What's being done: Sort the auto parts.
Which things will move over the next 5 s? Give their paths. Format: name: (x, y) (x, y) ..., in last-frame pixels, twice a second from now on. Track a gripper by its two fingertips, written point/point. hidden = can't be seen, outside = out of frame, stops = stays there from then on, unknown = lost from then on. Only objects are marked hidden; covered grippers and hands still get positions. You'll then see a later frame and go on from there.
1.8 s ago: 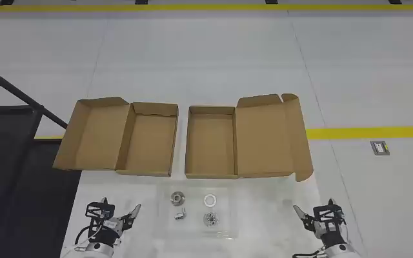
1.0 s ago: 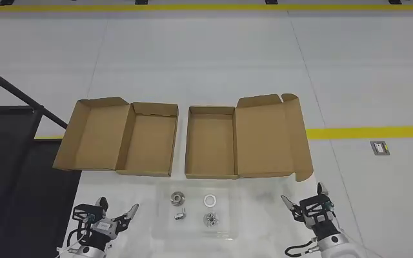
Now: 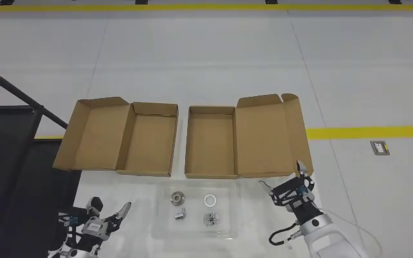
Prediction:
robot's right gripper: (258, 184)/(300, 161) (257, 183)/(300, 160) (235, 185)/(267, 149) (233, 187)/(264, 150) (229, 197)/(249, 155) (210, 216)/(222, 170) (208, 219)/(219, 173) (206, 234)/(209, 189) (210, 234)/(211, 193) (211, 234)/(210, 200) (210, 225)/(210, 209)

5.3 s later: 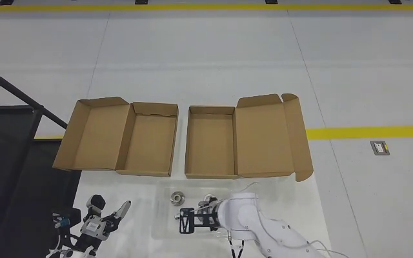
perforated round metal hub: (210, 218) (198, 191) (203, 169) (208, 144) (212, 140) (215, 141) (217, 142) stops
robot's left gripper: (96, 196)/(130, 203) (96, 196)/(130, 203) (92, 194)/(127, 200) (92, 194)/(123, 201) (105, 199)/(135, 209) (107, 200)/(137, 210) (108, 200)/(138, 210) (108, 200)/(138, 209) (100, 198)/(131, 205) stops
robot's right gripper: (204, 223)/(204, 206) (196, 196)/(199, 178) (199, 177)/(206, 162) (204, 145)/(213, 134) (206, 143)/(215, 134) (207, 145)/(217, 136) (203, 149)/(222, 131) (193, 147)/(216, 123) (182, 180)/(205, 143) (182, 201)/(207, 157) (180, 240)/(191, 191)

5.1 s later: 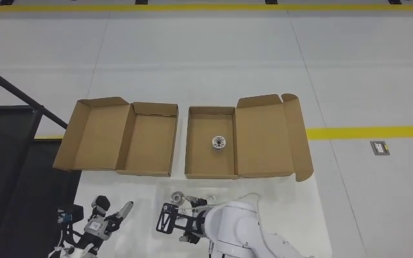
flat metal ring: (210, 201) (210, 201) hidden hidden hidden hidden (193, 194) (188, 188) (196, 165) (202, 154) (202, 161)
robot's right gripper: (181, 244)/(193, 196) (183, 239)/(199, 195) (197, 227)/(219, 195) (200, 212)/(219, 191) (201, 207)/(216, 192) (202, 203)/(210, 195) (185, 198)/(192, 186) (185, 199)/(190, 184) (197, 162)/(205, 151) (195, 157)/(202, 150) (197, 165)/(204, 157)

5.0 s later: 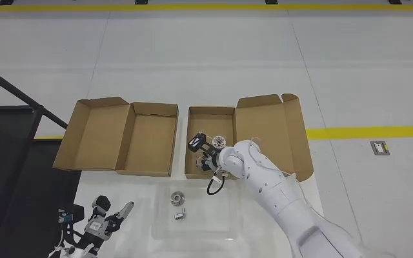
robot's left gripper: (102, 197)/(133, 204) (102, 197)/(133, 204) (102, 197)/(133, 204) (102, 196)/(133, 203) (126, 195)/(158, 224) (147, 198)/(175, 238) (161, 188)/(179, 230) (175, 188)/(187, 228) (175, 183)/(192, 219) (174, 182)/(189, 204) (175, 186)/(186, 201)
robot's right gripper: (197, 165)/(204, 157) (195, 166)/(204, 156) (189, 167)/(205, 149) (174, 177)/(194, 143) (190, 231)/(208, 175) (212, 251)/(233, 193) (228, 243)/(254, 189) (247, 246)/(274, 194) stops

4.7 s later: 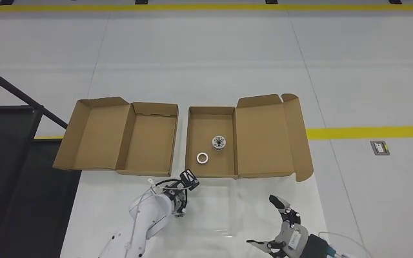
flanged metal bushing: hidden (179, 197) (181, 198) (184, 200) (185, 195) (175, 175) (156, 140) (148, 146) stops
robot's left gripper: (173, 182)/(189, 205) (175, 187)/(185, 200) (176, 191)/(182, 199) (182, 195)/(186, 201) (183, 186)/(187, 192) (178, 178)/(182, 184) (152, 136)/(158, 138) (145, 140)/(150, 142) (141, 134)/(166, 140) (150, 136)/(180, 157) (171, 179)/(189, 218)

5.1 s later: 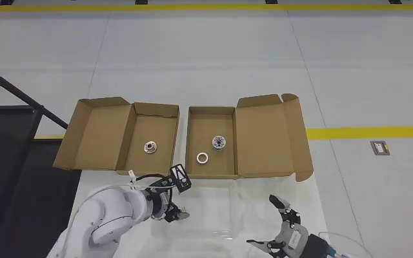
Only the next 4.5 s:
small metal elbow fitting: (180, 213) (180, 213) (180, 213) (180, 213) (180, 215) (184, 214) (172, 175) (168, 157) (166, 148) hidden
robot's left gripper: (171, 179)/(189, 218) (174, 186)/(189, 224) (176, 198)/(184, 223) (178, 207)/(184, 229) (179, 205)/(185, 223) (184, 212)/(185, 213) (181, 171)/(182, 172) (161, 141)/(162, 141) (164, 142)/(170, 145) (165, 130)/(178, 138)

